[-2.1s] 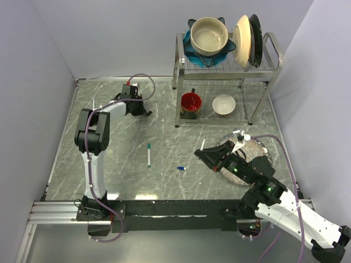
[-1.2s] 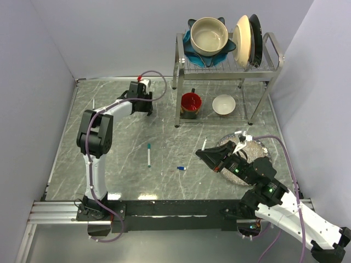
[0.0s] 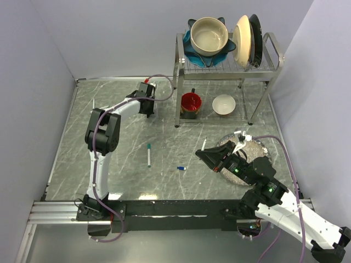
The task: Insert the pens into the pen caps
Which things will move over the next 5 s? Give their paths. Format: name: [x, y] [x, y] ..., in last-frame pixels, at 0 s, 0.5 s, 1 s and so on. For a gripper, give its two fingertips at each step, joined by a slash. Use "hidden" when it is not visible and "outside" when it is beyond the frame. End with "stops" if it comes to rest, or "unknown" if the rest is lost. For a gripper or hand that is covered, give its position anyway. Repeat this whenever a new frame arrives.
black marker cap: [148, 115] [142, 135] [157, 132] [164, 136] [166, 138] [166, 139] [166, 140] [166, 141] [166, 143] [167, 144] [169, 142]
slim white marker with black tip: [203, 148] [199, 149] [181, 157] [172, 159] [168, 158] [167, 158] [167, 157] [167, 156] [167, 157] [168, 156] [170, 155]
robot's left gripper: [149, 113]/[149, 113] [142, 134]/[142, 134] [156, 124]/[156, 124] [164, 132]/[164, 132] [165, 133]/[165, 133] [166, 135]/[166, 135] [166, 135]/[166, 135] [166, 136]/[166, 136] [166, 139]/[166, 139] [167, 141]/[167, 142] [170, 143]/[173, 148]
robot's right gripper: [196, 151]/[197, 150] [192, 153]/[193, 152] [176, 161]/[177, 160] [165, 164]/[166, 163] [162, 165]/[163, 164] [162, 164]/[163, 163] [162, 163]/[163, 162] [162, 162]/[162, 161] [162, 161]/[162, 160] [164, 163]/[164, 162] [165, 159]/[166, 158]

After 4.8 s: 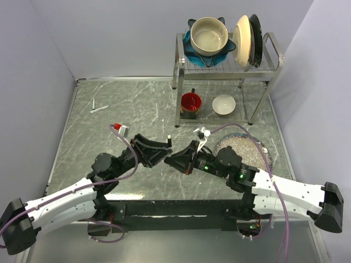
black marker cap: [169, 141] [169, 142] [169, 142] [160, 138] [161, 132] [164, 128] [167, 130] hidden hidden [163, 151] [163, 151]
slim white marker with black tip: [170, 155] [171, 155] [171, 156] [166, 150] [167, 143] [170, 140] [169, 141] [166, 151] [163, 161] stops
robot's left gripper: [170, 145]/[172, 149] [170, 138]/[173, 144] [173, 140]/[174, 140] [164, 136]/[164, 136] [165, 130]/[166, 130] [166, 127]/[166, 128] [178, 127]/[179, 128] [169, 137]/[170, 137] [163, 151]/[164, 151] [157, 150]/[164, 149] [140, 129]/[153, 126]
robot's right gripper: [165, 159]/[166, 158] [165, 160]/[166, 159] [166, 160]/[166, 159] [163, 153]/[164, 152] [165, 147]/[166, 146] [165, 146]/[165, 145] [177, 145]/[181, 135] [189, 161]/[196, 149] [189, 159]/[197, 148] [190, 159]/[198, 148] [194, 161]/[201, 149]

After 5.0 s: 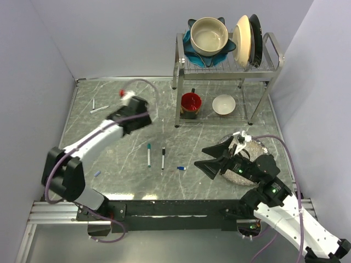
white highlighter pen: [100, 110] [100, 110] [100, 110] [100, 110] [99, 110] [101, 109] [103, 108] [103, 108] [112, 119] [137, 132] [166, 137]
robot's left gripper: [134, 125]/[147, 121] [93, 105]/[103, 97] [86, 105]/[97, 98] [90, 109]/[101, 103] [91, 113]/[102, 107] [98, 115]/[106, 112] [101, 112]/[108, 110] [99, 109]/[104, 108] [109, 117]/[109, 117] [137, 131]/[137, 131] [168, 134]/[168, 134]
robot's right gripper: [194, 161]/[202, 149] [198, 164]/[205, 150] [196, 163]/[203, 150] [194, 162]/[202, 149] [195, 163]/[203, 149] [199, 165]/[206, 151] [200, 165]/[208, 151] [199, 164]/[207, 151] [196, 165]/[204, 152] [185, 159]/[193, 151] [172, 153]/[178, 150]

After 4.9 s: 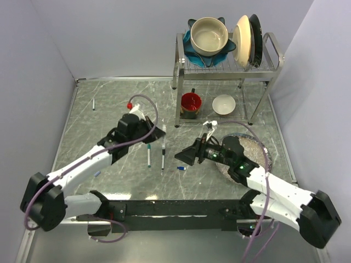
white highlighter pen: [164, 135] [171, 140] [170, 139] [169, 137] [175, 136] [185, 138] [186, 141] stops
light blue pen cap: [97, 174] hidden hidden hidden hidden [97, 174] [97, 174] hidden hidden hidden [106, 159]
robot's left gripper: [163, 133]/[163, 132] [171, 137]/[171, 137] [169, 135]/[170, 135] [168, 134]/[168, 134] [153, 136]/[162, 128] [119, 145]/[122, 130] [101, 159]/[97, 145] [96, 172]/[92, 161] [96, 175]/[93, 167] [96, 175]/[94, 171] [97, 171]/[97, 171]
robot's right gripper: [175, 155]/[182, 150] [168, 149]/[172, 146] [167, 145]/[171, 144] [165, 145]/[165, 145] [170, 144]/[170, 143] [181, 148]/[182, 147] [182, 151]/[182, 150] stops

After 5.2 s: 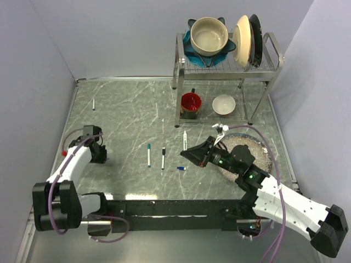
white highlighter pen: [185, 143] [182, 147] [171, 156] [168, 157] [167, 157] [167, 157] [167, 157] [165, 154] [165, 150] stops
light blue pen cap: [106, 159] [131, 133] [158, 137] [163, 139] [162, 137] [162, 137] [162, 140] [162, 142] [162, 136] [161, 138] [163, 139]
robot's left gripper: [104, 159]/[104, 159] [129, 131]/[130, 130] [160, 138]/[160, 138] [161, 136]/[161, 136] [161, 135]/[161, 135] [161, 135]/[161, 135] [161, 138]/[161, 138] [162, 141]/[162, 141] [162, 141]/[163, 145] [164, 134]/[167, 141] [166, 130]/[169, 136]
robot's right gripper: [181, 152]/[182, 151] [179, 155]/[180, 154] [169, 165]/[170, 164] [166, 167]/[167, 166] [166, 167]/[166, 166] [165, 167]/[166, 166] [165, 167]/[166, 166] [164, 164]/[164, 163] [163, 159]/[164, 157] [162, 161]/[163, 160] [164, 162]/[165, 161]

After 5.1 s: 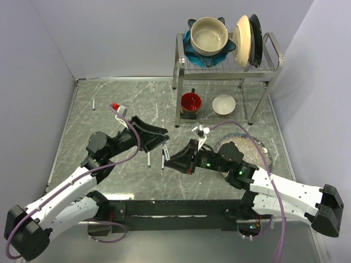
white highlighter pen: [167, 152] [166, 153] [164, 152] [160, 148] [165, 147] [172, 140] [178, 140] [181, 140] [179, 143] [179, 148] [178, 151]
light blue pen cap: [163, 139] [163, 140] [160, 139] [155, 135] [160, 134] [166, 128] [172, 128] [174, 128] [173, 129] [175, 134] [176, 137]
robot's left gripper: [166, 130]/[169, 136] [168, 133]/[168, 134] [165, 134]/[165, 134] [160, 130]/[160, 130] [165, 129]/[165, 129] [172, 123]/[172, 123] [181, 124]/[181, 124] [180, 126]/[180, 126] [179, 124]/[179, 124] [181, 130]/[181, 131] [179, 129]/[180, 130]
robot's right gripper: [164, 163]/[165, 161] [165, 164]/[165, 162] [164, 161]/[164, 159] [160, 157]/[160, 155] [165, 155]/[165, 153] [172, 148]/[172, 146] [177, 147]/[178, 145] [181, 145]/[182, 143] [175, 140]/[175, 138] [174, 139]/[174, 137] [184, 143]/[185, 136]

